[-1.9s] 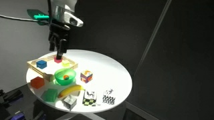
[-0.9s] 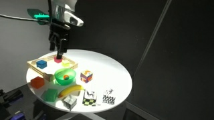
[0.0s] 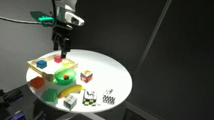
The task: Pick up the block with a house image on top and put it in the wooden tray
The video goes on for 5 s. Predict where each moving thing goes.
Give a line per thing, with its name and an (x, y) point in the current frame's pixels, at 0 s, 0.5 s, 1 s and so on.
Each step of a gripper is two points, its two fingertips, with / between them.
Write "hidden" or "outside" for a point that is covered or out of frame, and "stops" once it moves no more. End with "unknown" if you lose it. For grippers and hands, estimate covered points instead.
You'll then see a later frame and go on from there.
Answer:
gripper: (63, 59)/(56, 51) (70, 60)/(63, 53) (74, 64)/(68, 57) (78, 68)/(72, 62) (84, 69)/(78, 64) (89, 68)/(83, 63) (92, 69)/(86, 64) stops

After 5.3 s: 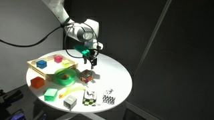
gripper: (92, 69)/(86, 64) (91, 69)/(84, 64) (90, 70)/(84, 66) (90, 72)/(83, 68) (90, 74)/(83, 69) (90, 74)/(83, 70) (91, 75)/(84, 71) (91, 75)/(84, 71) (90, 77)/(83, 73) (89, 77)/(85, 74) (90, 76)/(87, 74)

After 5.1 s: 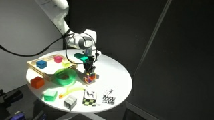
multicolored picture block: (90, 77) (88, 72) (87, 66) (85, 61) (78, 57) (74, 56) (73, 56) (69, 56) (64, 55) (57, 55) (52, 56)
gripper: (90, 76)/(87, 74) (90, 71)/(87, 69) (89, 65)/(88, 63) (84, 59)/(83, 58) (76, 56)/(76, 54) (72, 55)/(71, 53) (71, 55)/(71, 53) (68, 55)/(68, 53) (63, 54)/(64, 52) (55, 53)/(56, 52) (51, 54)/(52, 52)

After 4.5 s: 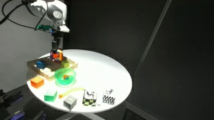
multicolored picture block: (57, 55) (52, 56) (52, 59) (52, 61) (52, 64) (52, 66) stops
gripper: (55, 53)/(56, 52) (51, 54)/(52, 53) (51, 57)/(52, 55) (50, 59)/(51, 58) (50, 62)/(51, 60) (51, 63)/(52, 62) (49, 63)/(53, 60) (50, 62)/(53, 59) (52, 59)/(52, 56) (52, 57)/(49, 53) (52, 54)/(47, 51)

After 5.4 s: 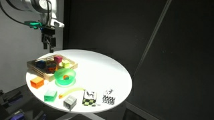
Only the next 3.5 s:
gripper: (51, 53)/(46, 50) (54, 47)/(48, 44) (53, 42)/(47, 37) (51, 36)/(44, 31) (45, 31)/(37, 27) (39, 28)/(30, 24) (38, 27)/(28, 23) (38, 27)/(28, 23)

